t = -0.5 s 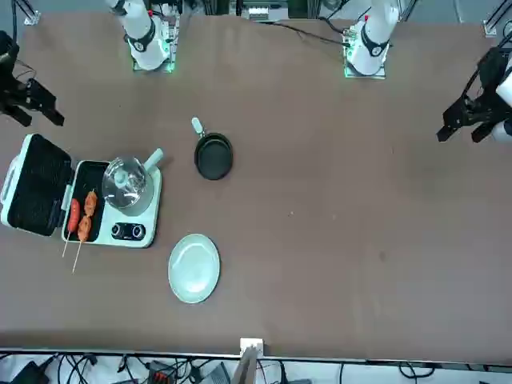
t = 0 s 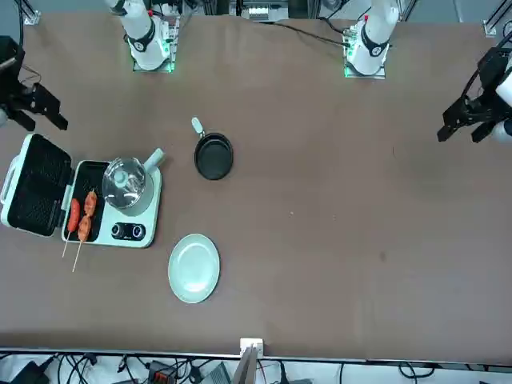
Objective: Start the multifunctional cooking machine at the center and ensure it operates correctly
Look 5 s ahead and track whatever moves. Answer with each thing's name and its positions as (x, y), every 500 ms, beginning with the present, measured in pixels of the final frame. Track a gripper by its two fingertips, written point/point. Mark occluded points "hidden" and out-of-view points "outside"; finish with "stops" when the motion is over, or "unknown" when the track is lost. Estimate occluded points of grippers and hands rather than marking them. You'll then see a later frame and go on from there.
left gripper: (66, 129)/(33, 130) (90, 170)/(62, 170) (115, 212)/(91, 210) (139, 222)/(120, 222) (145, 226)/(127, 226) (145, 228)/(128, 228) (145, 229)/(129, 229) (145, 230)/(130, 230) stops

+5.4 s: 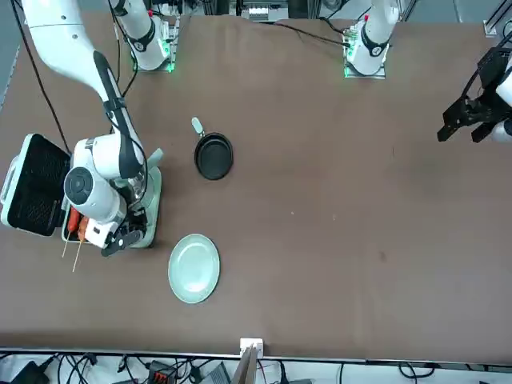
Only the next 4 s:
left gripper: (143, 229)/(133, 232) (142, 228)/(134, 234) (141, 227)/(134, 234) (138, 223)/(131, 235) (137, 221)/(129, 236) (137, 221)/(127, 235) (134, 220)/(122, 233) (127, 217)/(110, 229) (106, 210)/(82, 217)

